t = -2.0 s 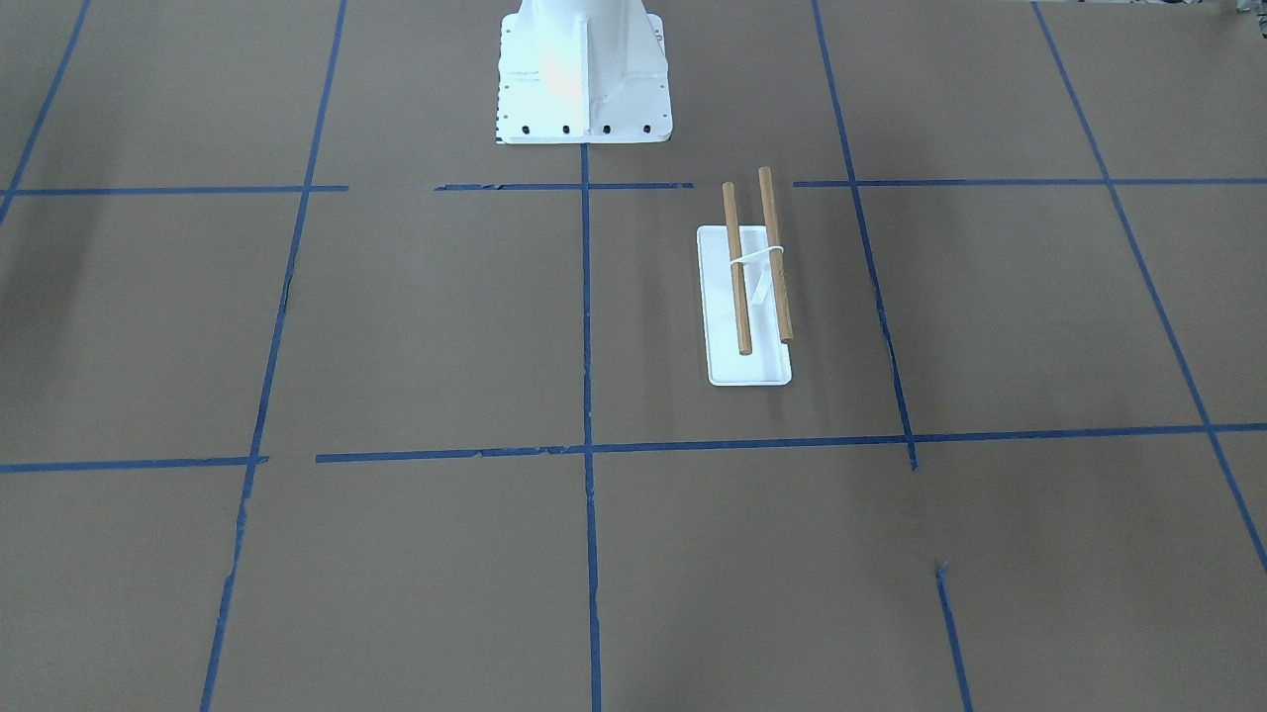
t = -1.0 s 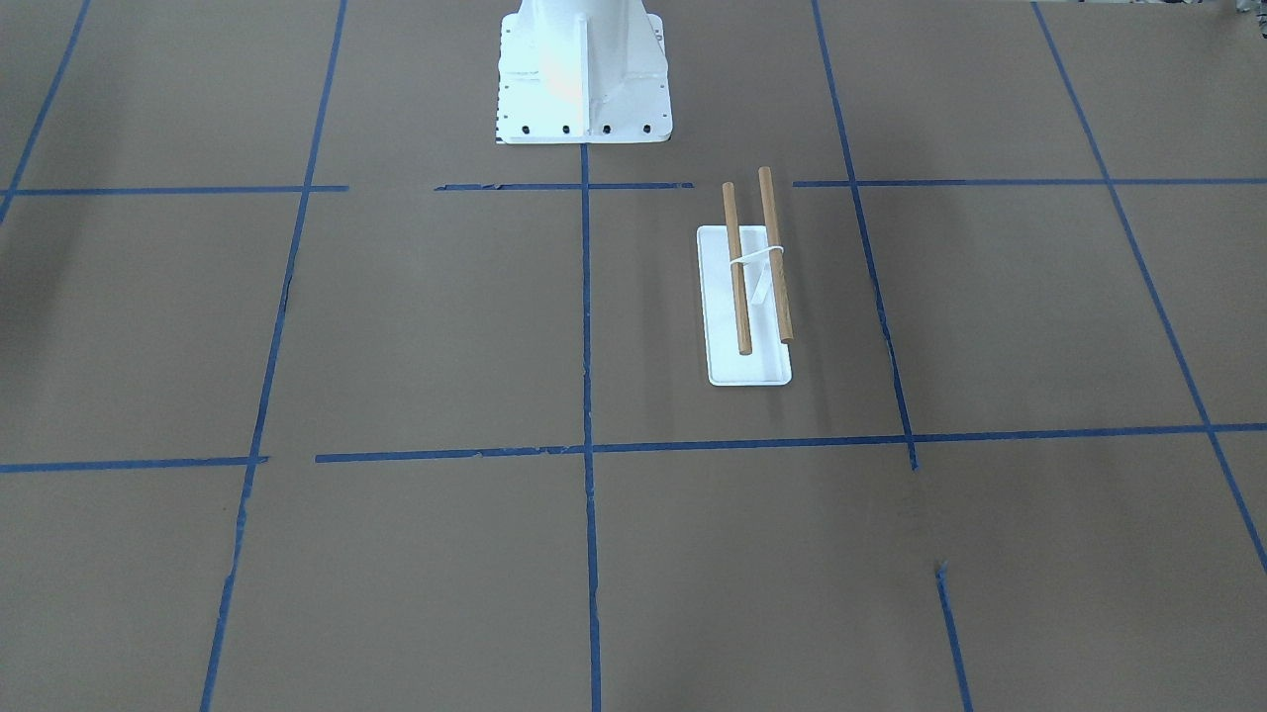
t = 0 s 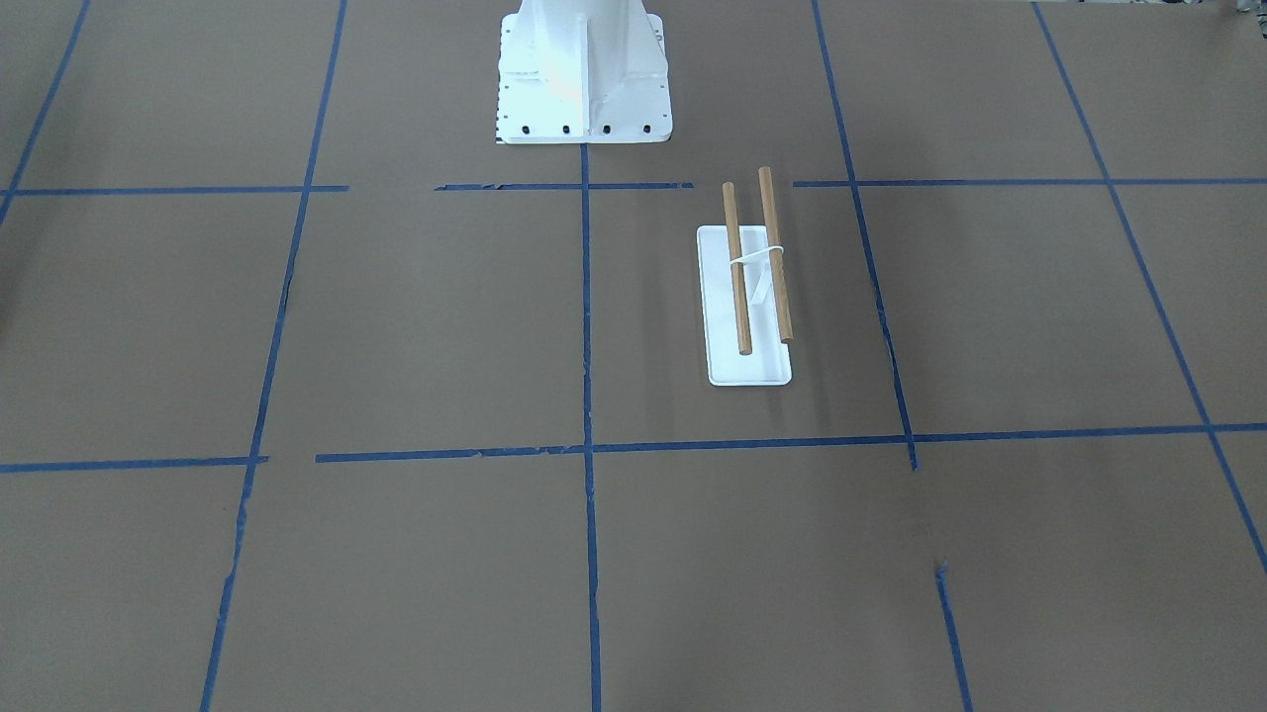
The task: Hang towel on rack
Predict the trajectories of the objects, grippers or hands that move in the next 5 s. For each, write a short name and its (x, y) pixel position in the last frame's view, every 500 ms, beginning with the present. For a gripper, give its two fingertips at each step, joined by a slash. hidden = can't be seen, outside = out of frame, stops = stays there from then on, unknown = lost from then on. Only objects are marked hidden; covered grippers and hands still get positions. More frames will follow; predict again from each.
purple towel: hidden hidden hidden (4, 419) (120, 410) (299, 396) (414, 338) (526, 278) (588, 245) stops
robot's left gripper: outside outside outside outside outside (1091, 299)/(1015, 273) (843, 265)/(777, 266) (741, 273)/(686, 292) (686, 263)/(633, 283) (645, 258)/(625, 267) (635, 261)/(634, 261)
robot's right gripper: outside outside outside outside (67, 390)/(61, 394) (297, 347)/(291, 352) (450, 294)/(445, 299) (542, 217)/(538, 222) (559, 201)/(555, 206) stops

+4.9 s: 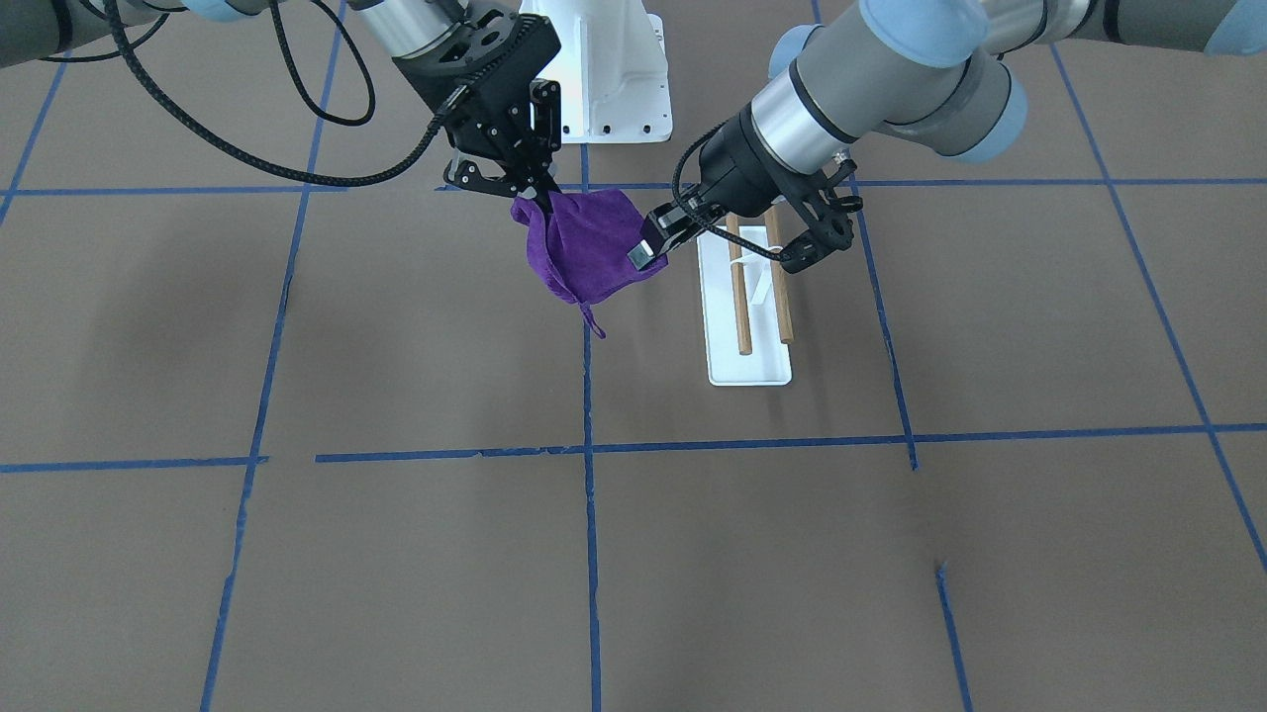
purple towel: (588, 245) (631, 258) (674, 270) (706, 281) (725, 288) (743, 296) (754, 301) stops
robot's left gripper: (635, 261)/(634, 261) (645, 253)/(644, 253) (694, 242)/(692, 242) (791, 269)/(790, 270) (863, 287)/(862, 287) (879, 297)/(875, 298) (918, 295)/(872, 303) (1020, 303)/(956, 292) (1208, 309)/(1127, 288) outside outside
robot's right gripper: (558, 203)/(553, 208) (544, 199)/(508, 232) (473, 224)/(398, 268) (358, 281)/(276, 319) (213, 306)/(123, 349) (127, 310)/(33, 356) (66, 304)/outside outside outside outside outside

